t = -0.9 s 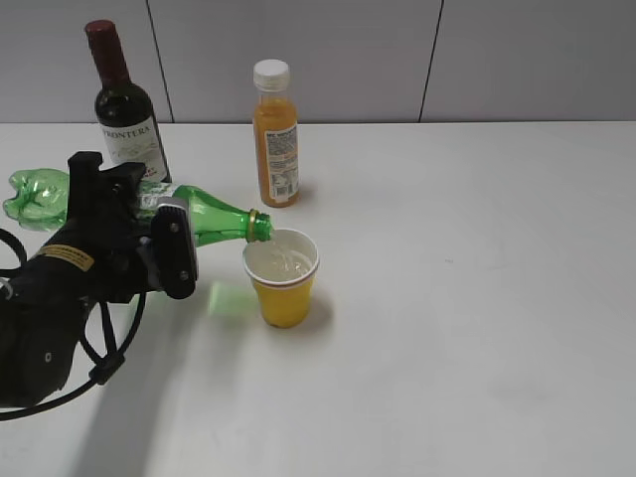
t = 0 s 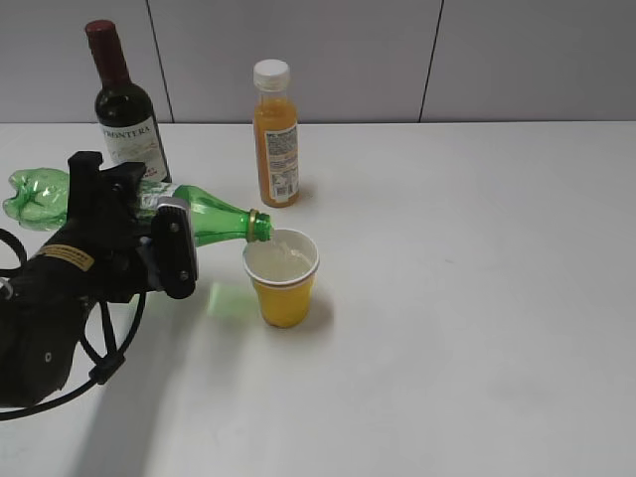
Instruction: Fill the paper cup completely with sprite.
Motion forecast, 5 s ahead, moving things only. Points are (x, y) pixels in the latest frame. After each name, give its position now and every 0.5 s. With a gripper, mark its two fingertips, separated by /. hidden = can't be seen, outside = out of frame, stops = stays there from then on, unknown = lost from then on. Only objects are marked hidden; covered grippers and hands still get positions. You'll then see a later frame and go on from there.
green Sprite bottle: (131, 207) (131, 206) (141, 192) (117, 153) (55, 125) (4, 125) (20, 141) (25, 151) (27, 155) stops
robot's left gripper: (137, 171)/(144, 213) (137, 171)/(144, 212) (139, 171)/(165, 209) (116, 144)/(161, 166) (40, 114)/(88, 121) outside/(15, 96) (12, 122)/(53, 121) (17, 134)/(57, 133) (11, 139)/(67, 141) outside/(39, 150) outside

